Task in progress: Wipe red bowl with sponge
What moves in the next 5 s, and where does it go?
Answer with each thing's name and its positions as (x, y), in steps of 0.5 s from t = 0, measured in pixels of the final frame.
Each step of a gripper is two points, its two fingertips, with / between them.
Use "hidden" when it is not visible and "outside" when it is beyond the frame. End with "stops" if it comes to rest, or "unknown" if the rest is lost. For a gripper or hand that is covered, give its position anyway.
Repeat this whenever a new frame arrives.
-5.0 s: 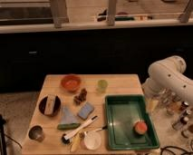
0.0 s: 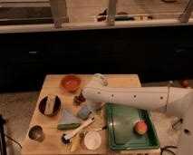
blue sponge: (86, 111) (86, 111) (86, 111) (86, 111) (86, 111) (86, 111) (86, 111) (85, 109) (85, 108) (85, 106) (85, 104)
robot's right gripper: (99, 124)/(89, 107) (99, 124)/(89, 106) (98, 123)/(88, 106) (99, 119)/(86, 105) (100, 115)/(84, 105) (96, 115)/(78, 108) (96, 115)/(79, 109) (92, 114)/(86, 112) (90, 113)/(88, 113) (89, 109)/(88, 109) (89, 106)/(88, 105)

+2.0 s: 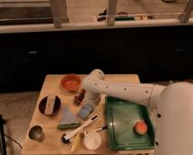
blue sponge: (86, 111) (86, 111) (86, 111) (85, 109) (85, 108) (85, 106) (85, 104) (83, 102) (82, 99) (80, 97) (79, 95)
robot's right gripper: (100, 115)/(84, 105) (96, 115)/(78, 108) (96, 115)/(79, 109) (92, 114)/(86, 112) (90, 113)/(88, 113) (89, 109)/(88, 109) (89, 106)/(88, 105) (87, 101)/(86, 101) (85, 98)/(84, 97) (82, 95)/(81, 94) (82, 93)/(81, 93)

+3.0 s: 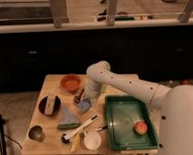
blue sponge: (85, 104) (83, 102) (82, 99) (80, 97) (79, 95) (77, 92) (76, 90) (74, 87) (73, 85) (71, 82) (71, 81)
robot's right gripper: (89, 106)/(88, 105) (87, 101)/(86, 101) (85, 98)/(84, 97) (82, 95)/(81, 94) (82, 93)/(81, 93) (81, 91)/(80, 91) (79, 90)/(78, 89) (77, 88)/(76, 87) (76, 85)/(75, 85) (74, 83)/(73, 83) (74, 82)/(73, 82)

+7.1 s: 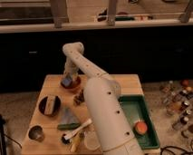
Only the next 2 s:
blue sponge: (67, 81) (69, 82) (71, 79) (69, 78) (66, 80)
robot's right gripper: (70, 82)/(70, 81) (73, 83)/(72, 83) (75, 80)/(74, 80) (72, 79)/(71, 78) (70, 81)/(69, 81)

